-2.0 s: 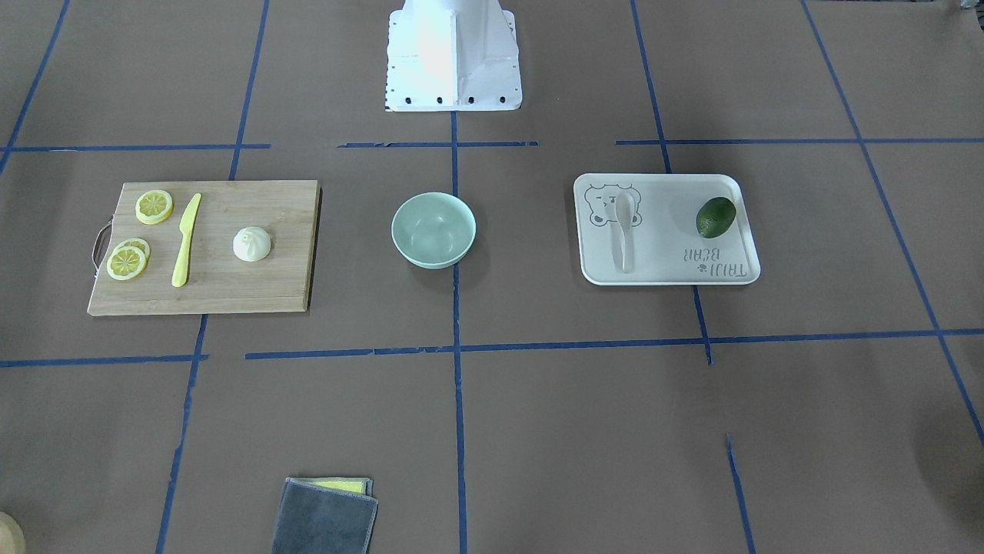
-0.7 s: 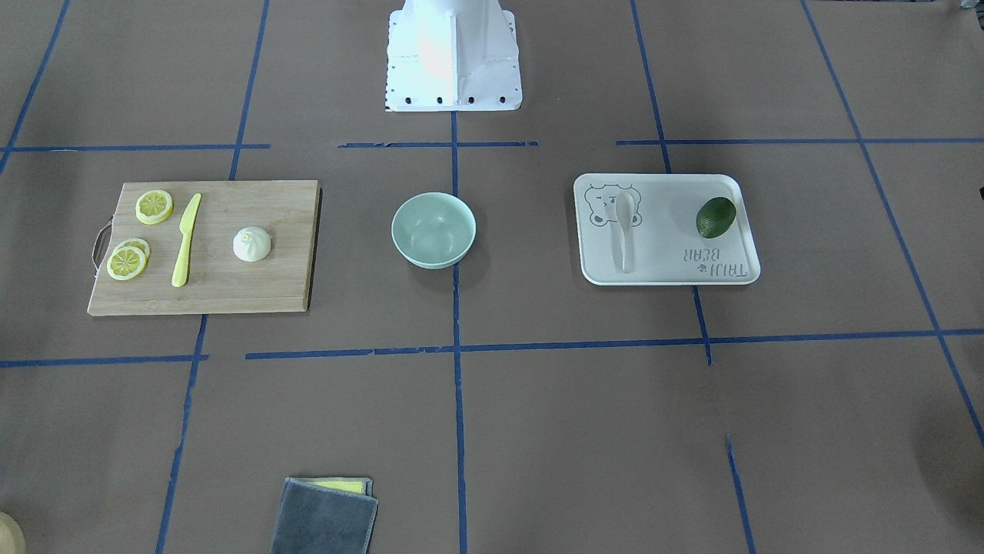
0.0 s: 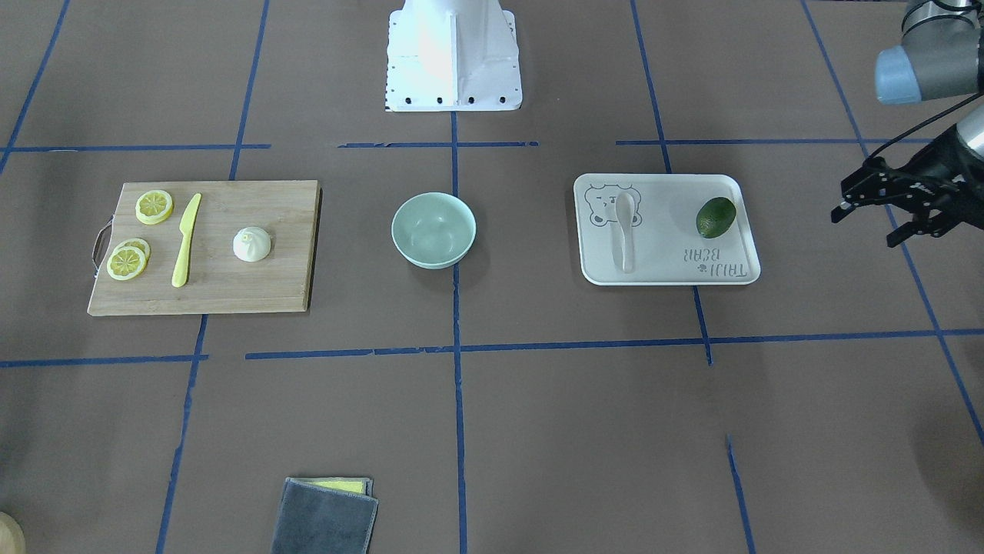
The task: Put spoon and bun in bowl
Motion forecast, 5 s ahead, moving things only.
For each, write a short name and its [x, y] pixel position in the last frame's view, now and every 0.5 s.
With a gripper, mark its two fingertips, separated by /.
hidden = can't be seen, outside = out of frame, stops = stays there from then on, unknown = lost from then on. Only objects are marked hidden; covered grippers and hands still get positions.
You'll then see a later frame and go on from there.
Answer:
white spoon: [623, 228] [623, 228] [623, 228] [623, 228] [623, 228] [618, 227] [564, 221] [509, 214] [477, 222] [454, 230] [450, 237]
robot's left gripper: [886, 242]/[834, 219] [734, 253]/[686, 237] [678, 256]/[630, 246] [649, 256]/[602, 250] [643, 257]/[610, 253] [633, 256]/[620, 254] [615, 243]/[605, 242] [524, 241]/[513, 242] [476, 250]/[466, 253] [475, 253]/[463, 257] [484, 241]/[456, 246]

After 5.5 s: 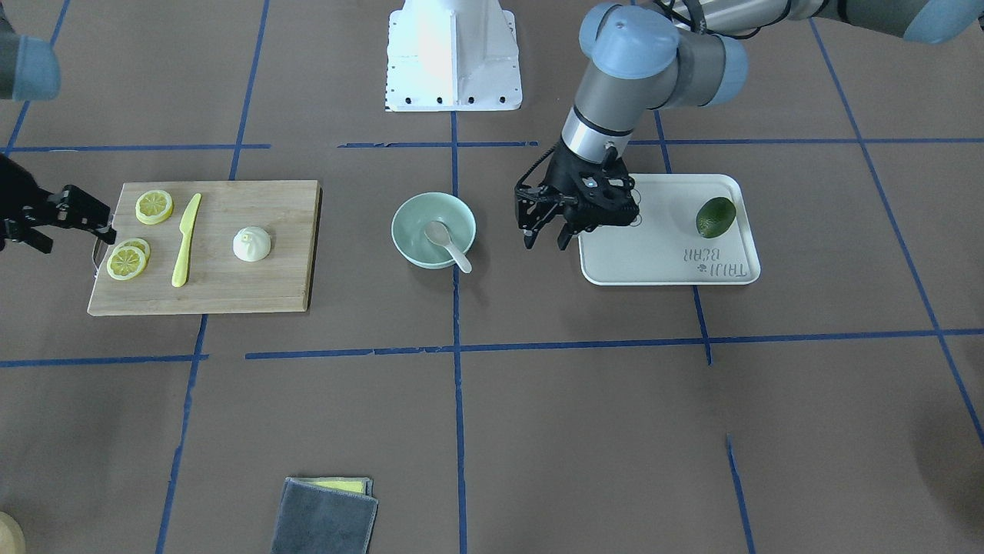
white bun: [252, 243] [252, 243] [252, 243] [252, 243] [252, 243] [258, 242] [323, 231] [389, 221] [429, 217] [425, 225] [421, 234]
robot's left gripper: [555, 247]/[524, 245] [631, 250]/[598, 246] [637, 250]/[602, 245] [637, 250]/[603, 245] [637, 251]/[602, 245] [638, 248]/[603, 242] [648, 237]/[613, 231] [658, 233]/[623, 227] [659, 233]/[624, 227] [674, 235]/[639, 229] [781, 248]/[741, 240]
robot's right gripper: [109, 238]/[50, 247] [246, 225]/[190, 227] [270, 224]/[216, 225] [279, 238]/[226, 239] [268, 246]/[231, 246] [261, 245]/[246, 245] [314, 235]/[297, 235] [435, 211]/[416, 210] [437, 220]/[413, 217] [439, 216]/[394, 211] [330, 228]/[276, 222]

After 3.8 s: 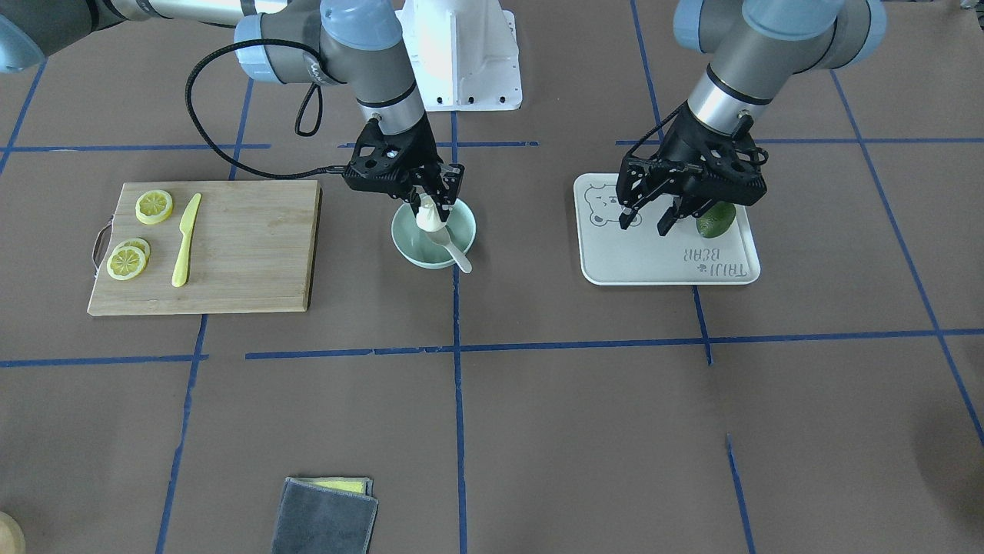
white bun: [430, 214] [427, 222] [423, 231] stops
robot's left gripper: [659, 233]/[624, 227] [662, 233]/[627, 228] [731, 245]/[694, 238] [887, 241]/[843, 228] outside outside outside outside outside stops
robot's right gripper: [443, 217]/[421, 215] [437, 220]/[406, 216] [391, 221]/[340, 214] [192, 240]/[131, 240] outside outside outside outside stops

